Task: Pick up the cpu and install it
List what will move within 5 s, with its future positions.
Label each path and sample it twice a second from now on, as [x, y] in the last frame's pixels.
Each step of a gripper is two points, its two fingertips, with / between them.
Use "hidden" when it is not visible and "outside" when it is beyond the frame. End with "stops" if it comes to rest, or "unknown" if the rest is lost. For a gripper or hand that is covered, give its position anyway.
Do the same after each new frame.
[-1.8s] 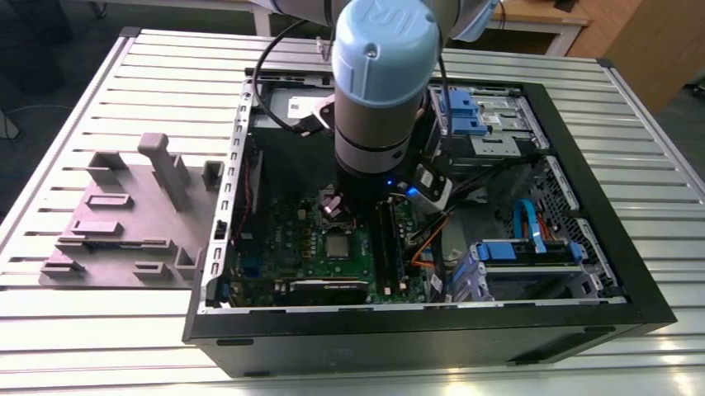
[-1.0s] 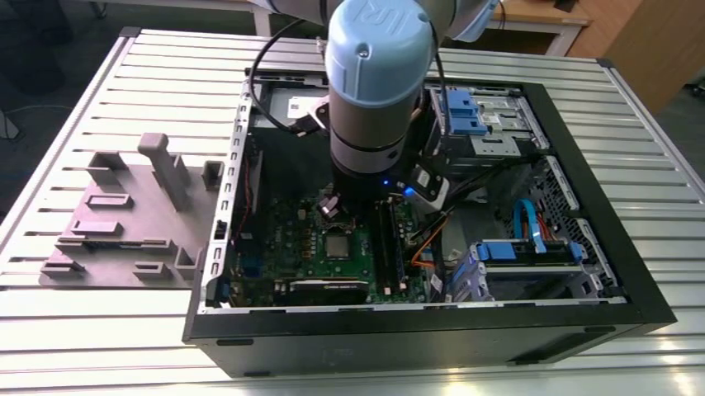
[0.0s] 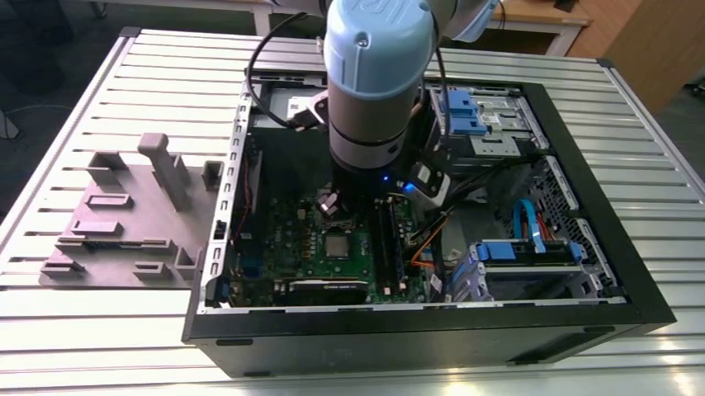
gripper: [363, 217]/[363, 217] [363, 216]/[363, 216] [363, 214]/[363, 214] [364, 212]/[364, 212] [364, 210]/[364, 210] [364, 209]/[364, 209] [364, 207]/[364, 207] stops

